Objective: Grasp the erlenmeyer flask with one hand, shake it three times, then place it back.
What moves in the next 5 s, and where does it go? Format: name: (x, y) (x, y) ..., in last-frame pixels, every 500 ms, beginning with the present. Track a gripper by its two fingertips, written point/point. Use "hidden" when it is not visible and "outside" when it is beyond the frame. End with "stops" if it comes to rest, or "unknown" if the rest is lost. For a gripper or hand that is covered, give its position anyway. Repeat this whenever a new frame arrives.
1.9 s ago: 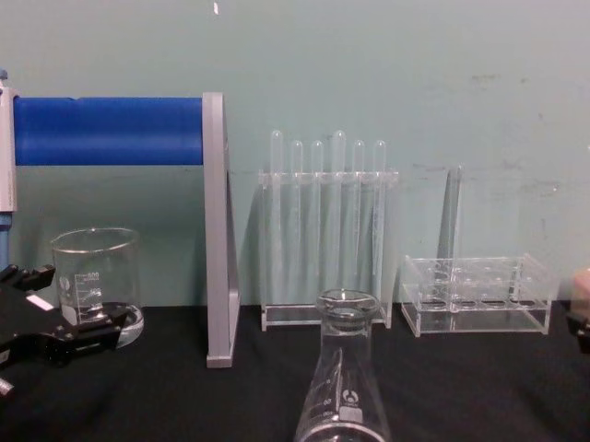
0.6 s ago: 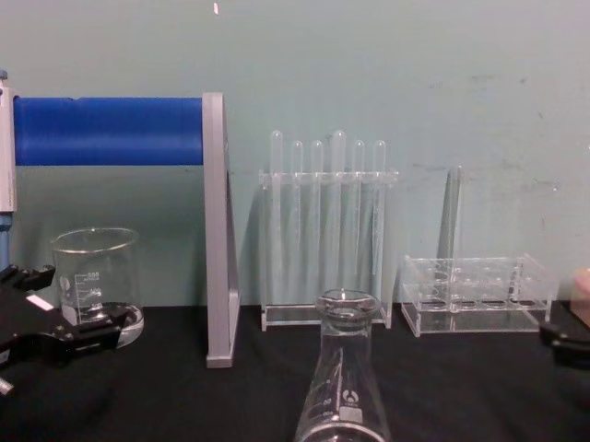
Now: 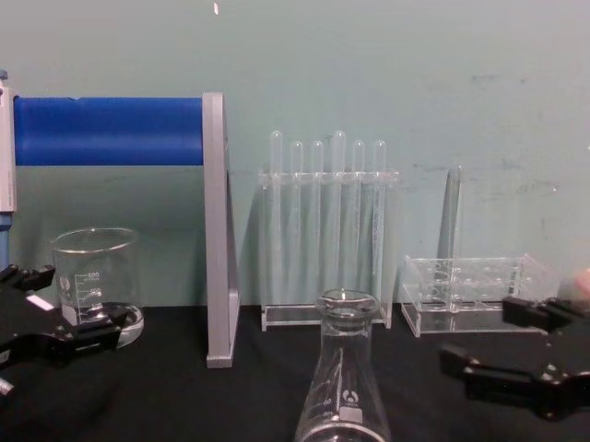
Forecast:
glass erlenmeyer flask: (344, 398) (344, 398) (344, 398) (344, 398) (344, 398) (344, 398) (344, 398) (345, 397) (351, 389) (368, 318) (382, 262)
robot's right gripper: (448, 352)/(508, 304) (399, 351)/(459, 307) (366, 370)/(426, 323) (328, 368)/(388, 320) (303, 360)/(363, 315) (295, 344)/(356, 301) (295, 344)/(356, 301) (305, 334)/(345, 307) (314, 329)/(341, 309) (339, 242)/(368, 225) (357, 171)/(388, 157)

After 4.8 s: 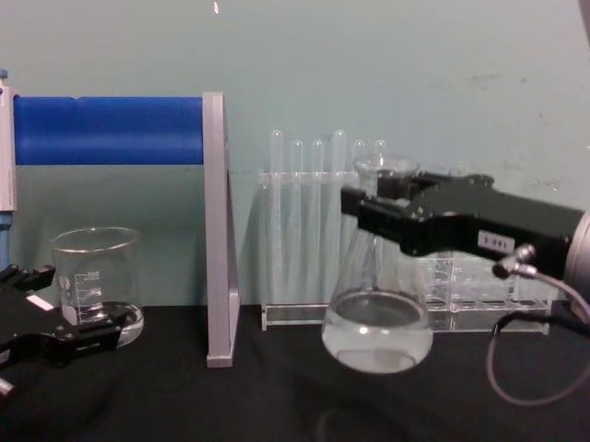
glass erlenmeyer flask: (379, 268) (386, 252) (380, 246) (327, 277) (274, 309) (239, 329) (275, 301) (378, 248) (423, 229) (383, 240) (355, 253)
robot's right gripper: (349, 193)/(380, 178) (363, 160)/(395, 147) (364, 164)/(396, 150) (344, 178)/(375, 164) (247, 206)/(282, 187) (174, 239)/(214, 214) (235, 208)/(271, 189) (354, 171)/(386, 158) (411, 153)/(442, 142) (345, 165)/(377, 153) (235, 204)/(272, 187)

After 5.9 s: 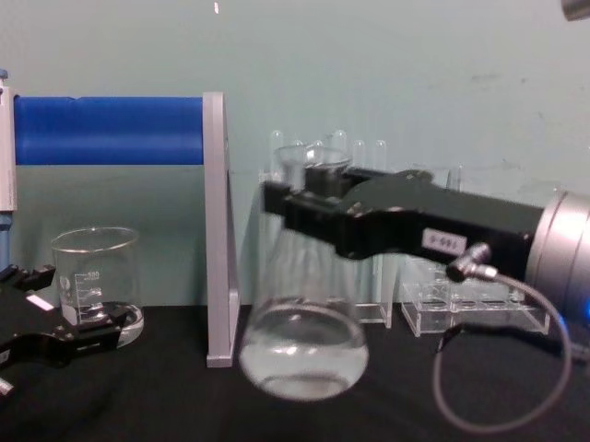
glass erlenmeyer flask: (305, 277) (390, 240) (441, 217) (363, 250) (305, 274) (330, 263) (355, 252) (450, 221) (451, 219) (383, 235) (354, 261)
robot's right gripper: (269, 190)/(303, 175) (397, 148)/(427, 137) (436, 138)/(467, 129) (358, 157)/(389, 146) (249, 197)/(285, 180) (213, 228)/(251, 206) (323, 174)/(355, 161) (430, 152)/(460, 142) (430, 150)/(461, 141) (361, 155)/(392, 146) (326, 177)/(358, 165)

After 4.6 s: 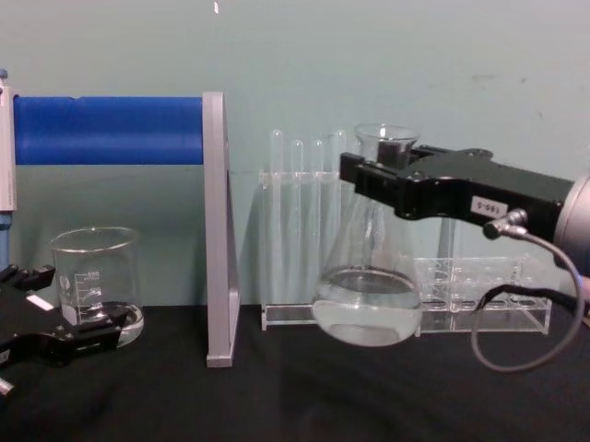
glass erlenmeyer flask: (370, 239) (350, 266) (346, 304) (341, 343) (338, 371) (336, 383) (336, 390) (337, 393) stops
robot's right gripper: (348, 159)/(379, 149) (324, 185)/(356, 174) (318, 225)/(348, 212) (312, 267)/(342, 252) (307, 294)/(338, 277) (305, 309)/(335, 292) (304, 320)/(334, 303) (305, 323)/(335, 306) (300, 324)/(338, 303) (287, 334)/(353, 296) (291, 337)/(356, 299)

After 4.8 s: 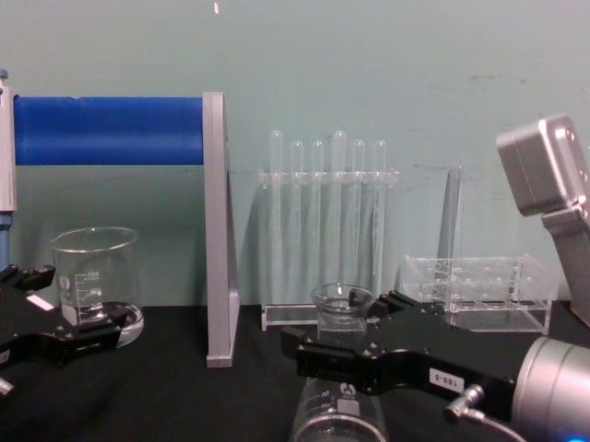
robot's right gripper: (287, 334)/(353, 296) (316, 351)/(379, 312) (396, 378)/(452, 331) (486, 319)/(547, 289) (483, 270)/(551, 250) (472, 308)/(539, 286) (472, 316)/(539, 293) stops

